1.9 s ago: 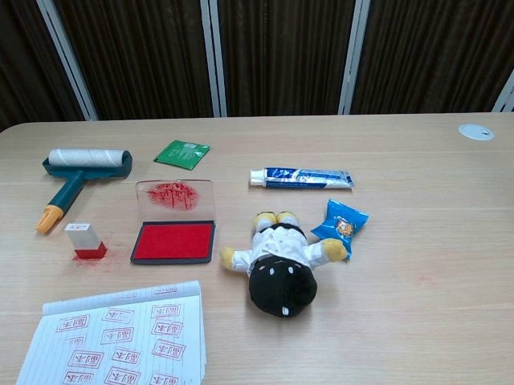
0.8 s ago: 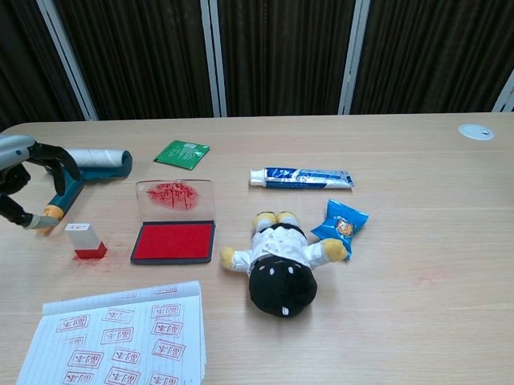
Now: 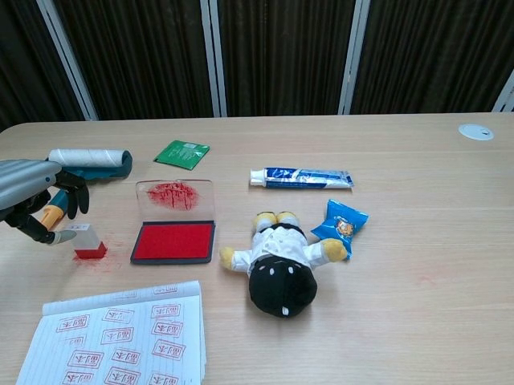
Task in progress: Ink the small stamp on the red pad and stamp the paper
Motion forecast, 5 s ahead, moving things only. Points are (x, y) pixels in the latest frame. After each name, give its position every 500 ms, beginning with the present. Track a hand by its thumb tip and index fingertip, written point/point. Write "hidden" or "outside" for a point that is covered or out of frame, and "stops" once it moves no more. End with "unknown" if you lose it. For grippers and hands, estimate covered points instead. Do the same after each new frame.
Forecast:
small white and red stamp: (86, 241) (86, 241) (86, 241) (87, 241) (89, 233) (103, 232) (144, 225) (163, 226) (161, 231) (160, 231) (160, 220)
five-fingered robot hand: (75, 233)/(84, 212) (78, 237)/(85, 219) (82, 237)/(88, 221) (87, 237)/(88, 225) (88, 228)/(86, 217) (101, 227)/(99, 215) (143, 221)/(142, 209) (163, 220)/(162, 209) (164, 226)/(161, 215) (163, 229)/(162, 215) (165, 218)/(164, 204)

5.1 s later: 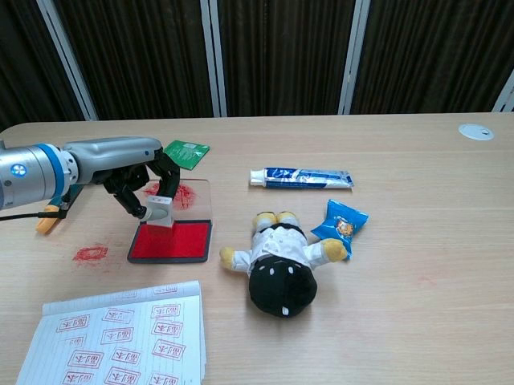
small white and red stamp: (160, 216) (133, 241) (85, 334) (71, 369) (88, 383) hidden hidden hidden hidden (92, 378) (56, 383)
five-fingered robot hand: (165, 213)/(164, 199) (136, 240)/(138, 221) (83, 342)/(91, 320) (66, 377)/(78, 357) (81, 383)/(101, 376) (85, 383)/(105, 380) (86, 383)/(106, 383) (87, 383)/(105, 382) (86, 383)/(104, 379) (87, 383)/(99, 369) (53, 383)/(68, 376)

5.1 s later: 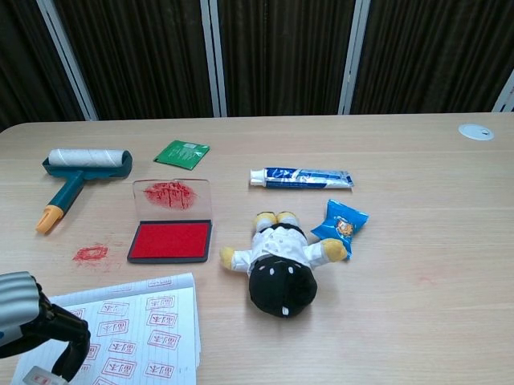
small white and red stamp: (47, 383) (44, 383) (47, 383) (49, 383) (50, 382) (51, 376) (48, 365) (56, 292) (65, 232) (68, 224) (75, 235)
five-fingered robot hand: (44, 383)/(61, 378) (39, 383)/(53, 374) (43, 383)/(58, 376) (44, 383)/(61, 377) (46, 383)/(62, 375) (49, 382)/(62, 368) (51, 375)/(57, 354) (61, 300)/(63, 279) (72, 235)/(70, 218) (75, 225)/(72, 211) (80, 237)/(78, 223)

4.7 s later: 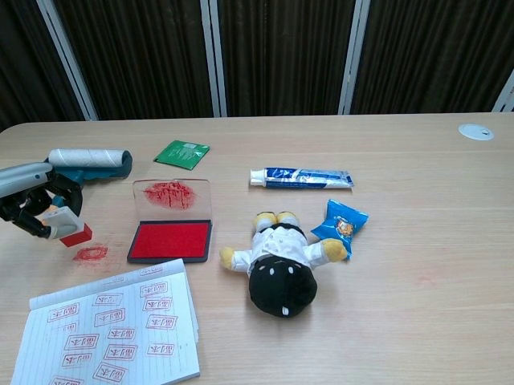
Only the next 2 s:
small white and red stamp: (68, 227) (79, 241) stops
five-fingered robot hand: (76, 229)/(72, 214) (84, 243)/(82, 229) (80, 244)/(87, 229) (74, 249)/(90, 224) (47, 233)/(77, 175)

